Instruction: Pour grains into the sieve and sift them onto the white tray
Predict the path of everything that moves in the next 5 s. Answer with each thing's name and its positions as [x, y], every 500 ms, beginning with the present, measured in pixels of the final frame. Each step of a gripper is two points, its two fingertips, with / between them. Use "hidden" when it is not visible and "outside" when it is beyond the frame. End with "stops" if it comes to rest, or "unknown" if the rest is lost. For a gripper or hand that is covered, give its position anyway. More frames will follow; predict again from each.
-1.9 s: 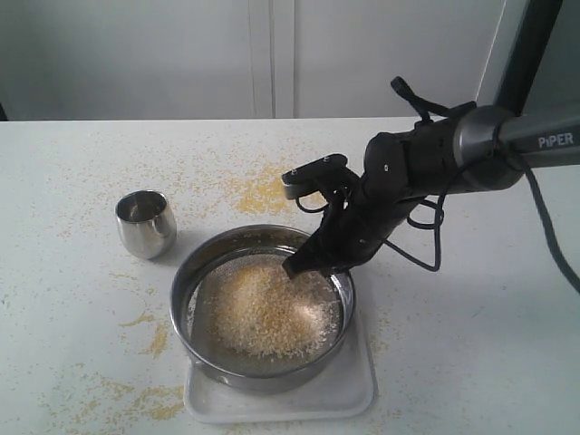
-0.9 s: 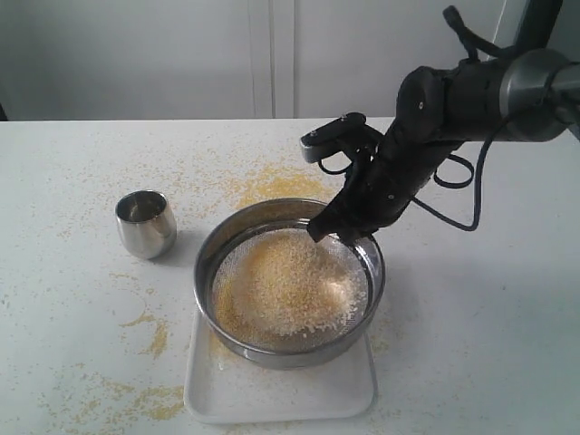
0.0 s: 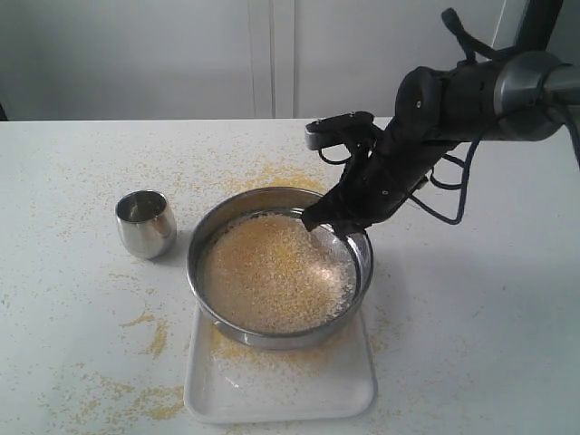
round metal sieve: [280, 268] [279, 267] [279, 265] [287, 271] [289, 274] [290, 273] [297, 273] [297, 265] [291, 263] [282, 267] [291, 277]
robot's right gripper: [339, 233]/[342, 231] [338, 230]/[341, 229] [345, 228]/[348, 226] [344, 224]/[346, 223] [344, 228]/[347, 227] [347, 224]/[350, 223] [345, 220]/[348, 220] [350, 222]/[353, 221] [352, 228]/[355, 227] [336, 225]/[339, 224] [346, 229]/[349, 227]

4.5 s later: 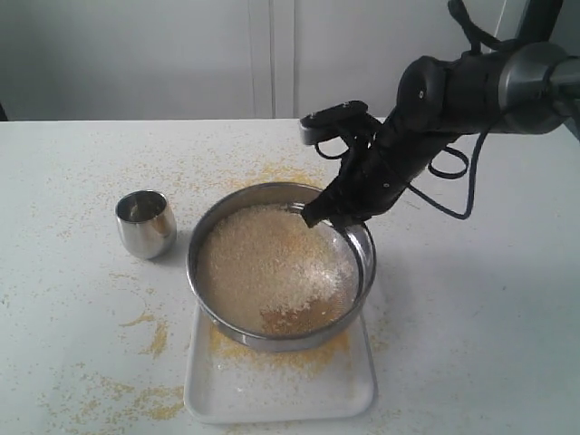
round metal sieve: [282, 267] [291, 277] [275, 257] [285, 252] [294, 258] [302, 265] [304, 272] [301, 280] [292, 268] [285, 268] [277, 268]
robot's right gripper: [336, 225]/[339, 224] [346, 229]/[349, 227] [337, 227]/[340, 226] [344, 217]/[347, 216] [358, 203]/[361, 201] [356, 207]/[359, 206] [355, 226]/[358, 225] [359, 227]/[362, 225] [348, 228]/[351, 226] [345, 229]/[348, 228] [342, 238]/[345, 238]

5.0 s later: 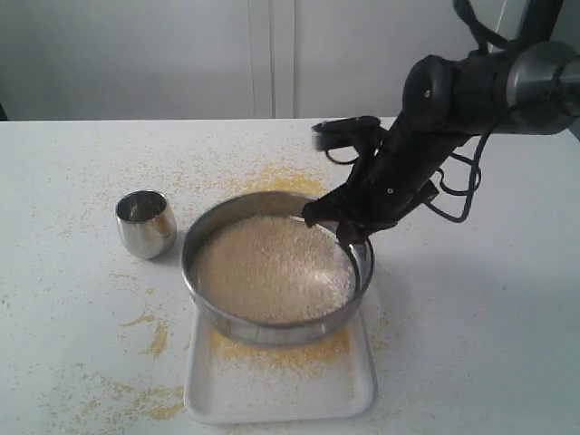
round metal sieve: [277, 268] [280, 272] [281, 281] [281, 287] [278, 274] [271, 253] [274, 296] [275, 286] [267, 272] [272, 256] [283, 251]
robot's right gripper: [342, 238]/[345, 238] [340, 232]/[343, 230] [331, 231]/[334, 230] [339, 225]/[342, 224] [344, 218]/[347, 217] [335, 225]/[338, 224] [336, 234]/[338, 233] [332, 244]/[335, 242] [326, 234]/[329, 232] [348, 233]/[351, 232] [341, 218]/[344, 217]

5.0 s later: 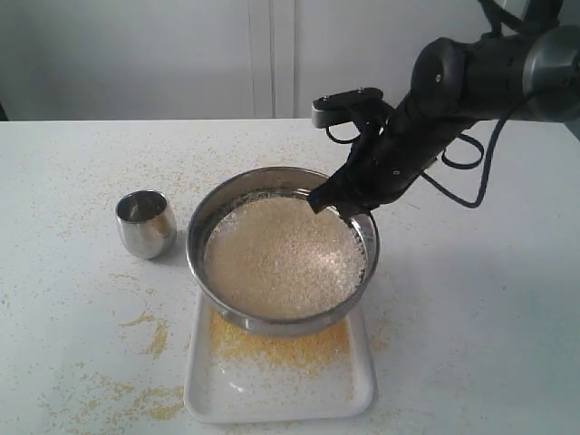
round metal sieve: [283, 251] [285, 259] [277, 266] [269, 277] [278, 282] [273, 270] [268, 258] [264, 269] [305, 239] [357, 198] [380, 186]
robot's right gripper: [341, 218]/[344, 217] [346, 230]/[349, 229] [337, 212]/[339, 210] [324, 211]/[327, 209] [336, 219]/[340, 218] [341, 229]/[344, 228] [331, 223]/[334, 222] [321, 224]/[324, 223] [356, 153]/[359, 151] [421, 149]/[424, 148] [448, 174]/[451, 174]

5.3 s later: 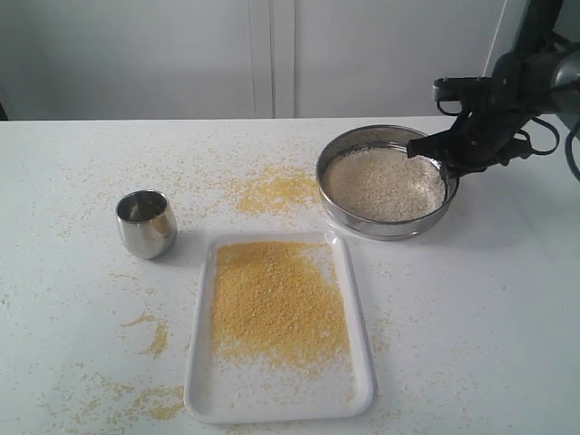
robot's right gripper: [447, 174]/[450, 174] [433, 186]/[454, 187] [434, 154]/[466, 156] [446, 126]/[446, 126] [449, 138]/[449, 138] [488, 144]/[488, 144] [547, 145]/[547, 145] outside outside outside outside

